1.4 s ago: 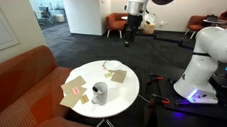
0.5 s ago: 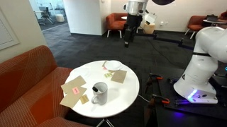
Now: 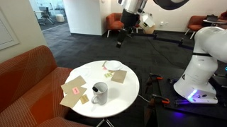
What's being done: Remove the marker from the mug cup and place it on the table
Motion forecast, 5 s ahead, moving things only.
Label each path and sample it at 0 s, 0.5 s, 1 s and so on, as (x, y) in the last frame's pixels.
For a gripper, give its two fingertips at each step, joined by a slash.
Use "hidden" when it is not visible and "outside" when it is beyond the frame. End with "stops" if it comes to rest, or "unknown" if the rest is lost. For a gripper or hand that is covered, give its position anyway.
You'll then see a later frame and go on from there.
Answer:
gripper: (121, 40)/(118, 47) (112, 46)/(111, 55) (109, 57)/(111, 68) (107, 65)/(110, 76) (104, 72)/(107, 81) (101, 77)/(104, 86) (99, 82)/(101, 89) (99, 84)/(101, 91) (99, 85)/(101, 92) (99, 85)/(100, 91) (97, 86)/(98, 91)

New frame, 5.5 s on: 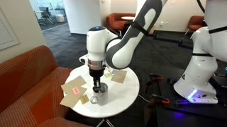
white marker with black cap: (99, 93) (99, 93) (98, 92) (99, 86) (99, 76) (101, 66) (106, 63) (107, 66) (107, 73) (107, 80) (108, 82)
gripper: (96, 88)/(96, 91) (96, 89)/(96, 91) (95, 87)/(95, 89) (95, 80)/(96, 83) (96, 70)/(96, 73) (98, 58)/(98, 60) (104, 55)/(103, 57) (105, 60)/(103, 62) (104, 67)/(102, 68) (104, 74)/(102, 75) (105, 75)/(103, 77)

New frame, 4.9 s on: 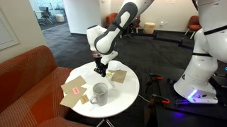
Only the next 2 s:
white marker with black cap: (108, 81) (106, 87) (104, 90) stops
gripper: (105, 75)/(103, 76) (108, 74)/(102, 79) (106, 71)/(99, 78) (107, 62)/(101, 69) (111, 53)/(106, 61)

